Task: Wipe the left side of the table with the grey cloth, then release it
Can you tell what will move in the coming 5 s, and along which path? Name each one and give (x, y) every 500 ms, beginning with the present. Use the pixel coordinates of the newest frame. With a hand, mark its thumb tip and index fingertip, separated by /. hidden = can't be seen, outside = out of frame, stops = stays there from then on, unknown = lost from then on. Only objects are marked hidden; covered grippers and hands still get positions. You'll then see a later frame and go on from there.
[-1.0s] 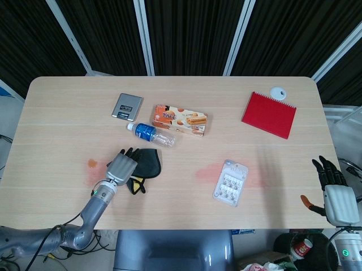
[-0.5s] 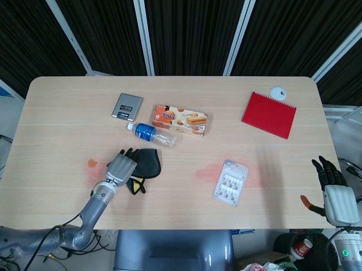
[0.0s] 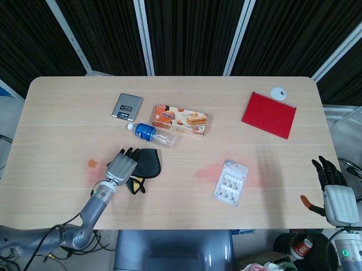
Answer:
grey cloth with yellow underside: (137, 167) (137, 167) (136, 165) (131, 167) (118, 167) (101, 161) (83, 155) (90, 157) (106, 161) (115, 164) (97, 158)
left robot hand: (135, 176)/(139, 149) (134, 176)/(138, 150) (130, 173)/(133, 161) (126, 175)/(128, 163) (111, 176)/(114, 164) (93, 171)/(97, 158) (76, 165)/(79, 152) (83, 168)/(86, 154) (98, 172)/(102, 159) (108, 175)/(112, 162) (89, 170)/(93, 155)
right robot hand: (301, 196)/(313, 160) (301, 196)/(313, 160) (301, 196)/(313, 160) (301, 196)/(313, 160) (301, 196)/(312, 160) (294, 195)/(303, 159) (290, 195)/(298, 159) (283, 195)/(290, 159) stops

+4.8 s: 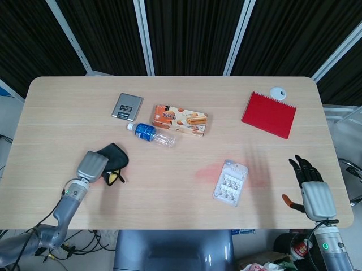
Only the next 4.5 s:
grey cloth with yellow underside: (110, 161) (78, 153) (90, 154) (112, 160) (128, 167) (113, 164) (95, 154) (127, 155) (134, 163) (135, 165)
left robot hand: (102, 173)/(106, 159) (71, 166)/(74, 149) (83, 169)/(86, 151) (104, 175)/(109, 158) (120, 182)/(126, 165) (103, 180)/(110, 162) (88, 164)/(91, 148) (117, 164)/(121, 147) (116, 172)/(126, 142) (79, 182)/(84, 145)

